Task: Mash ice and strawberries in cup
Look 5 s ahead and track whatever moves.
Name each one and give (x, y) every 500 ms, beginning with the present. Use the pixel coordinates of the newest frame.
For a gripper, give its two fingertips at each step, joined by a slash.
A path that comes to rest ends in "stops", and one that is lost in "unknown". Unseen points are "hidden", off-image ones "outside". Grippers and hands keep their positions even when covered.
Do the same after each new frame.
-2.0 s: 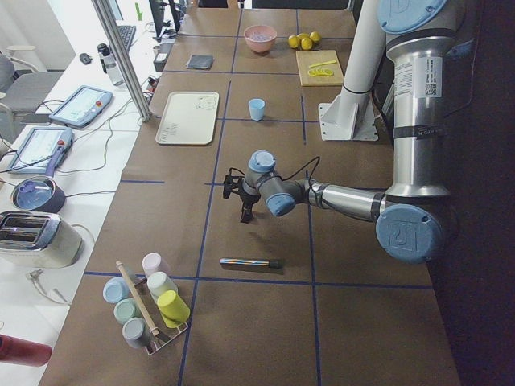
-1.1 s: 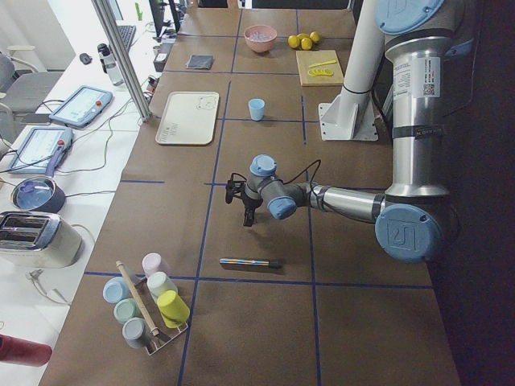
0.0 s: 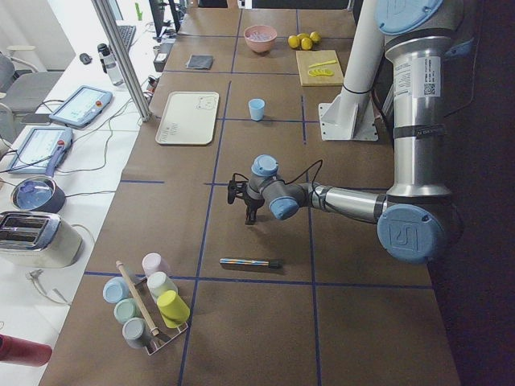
robot's left gripper: (248, 225)/(249, 212) (249, 219)/(249, 212) (251, 192)/(252, 186) (244, 144)/(243, 138) (251, 115)/(250, 109) (254, 100)/(253, 95) (254, 101)/(253, 96) (256, 103)/(255, 98) (257, 105)/(255, 92) (252, 108)/(251, 94) (246, 131)/(248, 116)
robot's right gripper: (242, 7)/(239, 2) (242, 7)/(239, 2) (244, 7)/(242, 2) (248, 6)/(246, 1) (252, 4)/outside stops

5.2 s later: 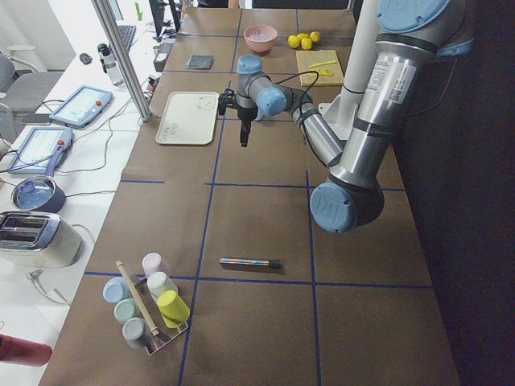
steel muddler with black tip: (250, 263) (250, 263) (250, 263) (250, 263) (250, 263) (250, 263) (250, 263) (250, 263) (250, 263) (241, 240) (225, 198)
robot's left gripper: (244, 147)/(247, 131) (241, 192)/(246, 173) (237, 234)/(242, 213) (237, 266)/(240, 243) (232, 275)/(234, 252) (232, 273)/(234, 250) (235, 272)/(236, 250) (237, 275)/(237, 252) (237, 272)/(237, 256) (237, 261)/(237, 254) (216, 206)/(218, 199)

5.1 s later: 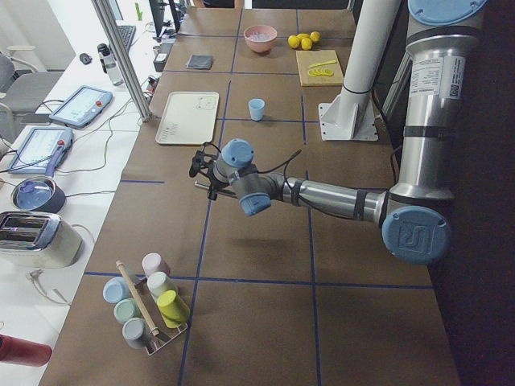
steel muddler with black tip: (223, 192) (217, 145) (218, 105) (235, 85) (241, 84) (245, 79) (246, 75) (247, 79) (248, 82) (250, 84) (251, 87)
robot's left gripper: (211, 196)/(213, 190) (190, 140)/(193, 134) (207, 100)/(211, 95) (225, 78)/(229, 72) (233, 77)/(237, 72) (239, 75)/(243, 71) (238, 66)/(243, 62) (238, 72)/(242, 68) (244, 73)/(248, 70) (245, 76)/(249, 73) (244, 80)/(248, 77)

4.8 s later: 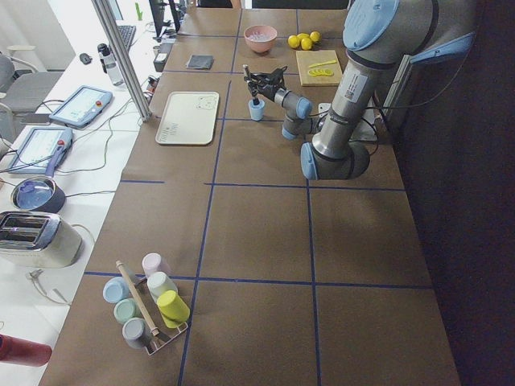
steel muddler with black tip: (251, 86) (252, 88) (253, 91) (253, 91) (251, 83) (244, 71) (241, 79) (240, 98) (239, 117) (242, 142) (249, 171)
robot's left gripper: (244, 78)/(248, 75) (245, 83)/(249, 79) (247, 85)/(251, 81) (247, 84)/(251, 81) (244, 77)/(248, 74) (239, 60)/(243, 57) (225, 61)/(230, 56) (226, 80)/(229, 74) (230, 112)/(232, 105) (231, 149)/(231, 142) (243, 178)/(241, 171)

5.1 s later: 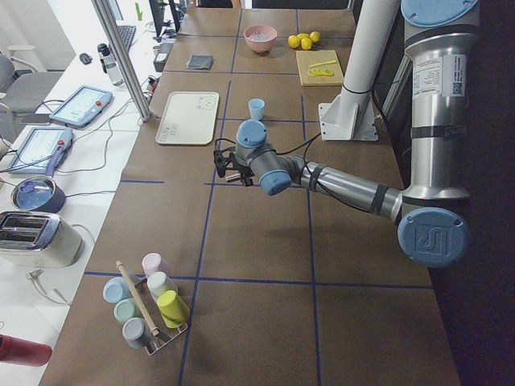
steel muddler with black tip: (250, 175) (248, 204) (247, 233) (249, 245) (253, 250) (255, 255) (256, 260) stops
robot's left gripper: (243, 182)/(241, 175) (236, 216)/(235, 209) (233, 244)/(233, 237) (236, 253)/(236, 246) (241, 257)/(241, 250) (242, 264)/(243, 257) (241, 264)/(242, 257) (239, 265)/(243, 244) (232, 264)/(238, 242) (228, 265)/(236, 240) (226, 278)/(233, 249)

